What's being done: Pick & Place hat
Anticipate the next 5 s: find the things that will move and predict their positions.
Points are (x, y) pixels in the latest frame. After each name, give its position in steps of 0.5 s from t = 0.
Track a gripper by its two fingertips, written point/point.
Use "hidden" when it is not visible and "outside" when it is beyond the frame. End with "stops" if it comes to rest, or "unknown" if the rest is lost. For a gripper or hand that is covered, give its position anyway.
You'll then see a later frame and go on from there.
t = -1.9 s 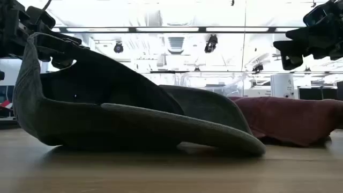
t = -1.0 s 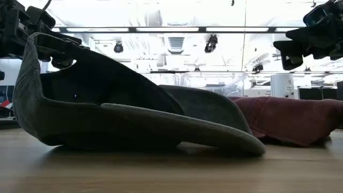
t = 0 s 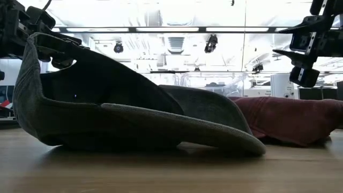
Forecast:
dark cloth item: hidden hidden hidden hidden hidden hidden (280, 42) (210, 34) (208, 68) (202, 81) hidden
clear plastic bin: (213, 99) (213, 99) (213, 99) (213, 99) (213, 99) (213, 99) (213, 99) (213, 99) (206, 99) (197, 99) (197, 99)
robot's left gripper: (87, 51)/(81, 46) (87, 52)/(81, 46) (87, 52)/(81, 46) (87, 52)/(81, 46) (87, 52)/(81, 46) (87, 52)/(81, 46) (87, 52)/(81, 46) (87, 52)/(81, 46) (87, 50)/(81, 43) (88, 31)/(84, 16) (113, 31)/(112, 17)
robot's right gripper: (277, 35)/(273, 50) (307, 44)/(302, 63) (323, 75)/(317, 84) outside/(338, 112) outside outside outside (242, 32)/(242, 32) (220, 75)/(221, 75) (206, 54)/(215, 56) (234, 37)/(241, 40)

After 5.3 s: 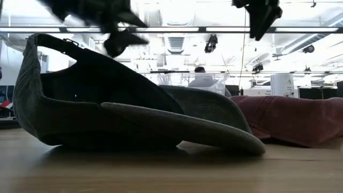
dark green baseball cap: (131, 102) (131, 102) (130, 103) (139, 84) (163, 36) (180, 38) (192, 72) (202, 100) stops
clear plastic bin: (197, 99) (197, 99) (197, 99) (197, 99) (197, 99) (199, 99) (203, 100) (206, 100) stops
robot's left gripper: (149, 38)/(150, 25) (184, 64)/(186, 54) (178, 101)/(179, 95) (167, 93)/(167, 93) (166, 0)/(166, 0) (168, 46)/(168, 46) (179, 80)/(184, 80) (189, 17)/(196, 14) (176, 30)/(184, 22) (157, 105)/(167, 94) (170, 121)/(181, 110)
robot's right gripper: (253, 38)/(257, 40) (272, 36)/(276, 39) (280, 40)/(283, 43) (277, 40)/(280, 43) (273, 40)/(276, 42) (264, 30)/(272, 31) (280, 33)/(285, 38) (304, 63)/(300, 73) (287, 98)/(280, 101) (314, 126)/(302, 129) (283, 140)/(274, 141)

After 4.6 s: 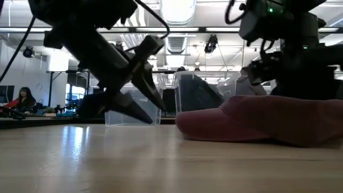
maroon baseball cap: (266, 121) (262, 116) (263, 108) (226, 42) (161, 23) (128, 66) (139, 92) (138, 96) stops
robot's left gripper: (156, 114)/(167, 103) (174, 116)/(185, 104) (202, 72)/(206, 65) (182, 22)/(183, 22) outside (120, 51)/(120, 51) (137, 56)/(139, 55) (137, 14)/(141, 9) outside outside outside
robot's right gripper: (309, 134)/(298, 136) (279, 139)/(270, 141) (266, 132)/(257, 134) (314, 69)/(300, 76) (298, 67)/(292, 72) (315, 86)/(306, 88) (313, 85)/(304, 88) (275, 25)/(267, 40) outside (273, 19)/(270, 35) (295, 34)/(290, 48)

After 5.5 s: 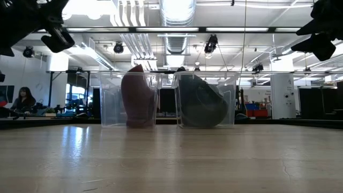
robot's left gripper: outside outside (57, 25)/(47, 24) (87, 51)/(84, 49) (86, 50)/(83, 48) stops
robot's right gripper: (296, 36)/(291, 49) (296, 36)/(291, 49) (296, 36)/(291, 49) (296, 36)/(291, 50) (296, 36)/(291, 49) (296, 36)/(291, 49) (295, 26)/(289, 42) outside/(273, 13) (277, 16)/(266, 29) (279, 39)/(268, 48) (279, 40)/(268, 50)

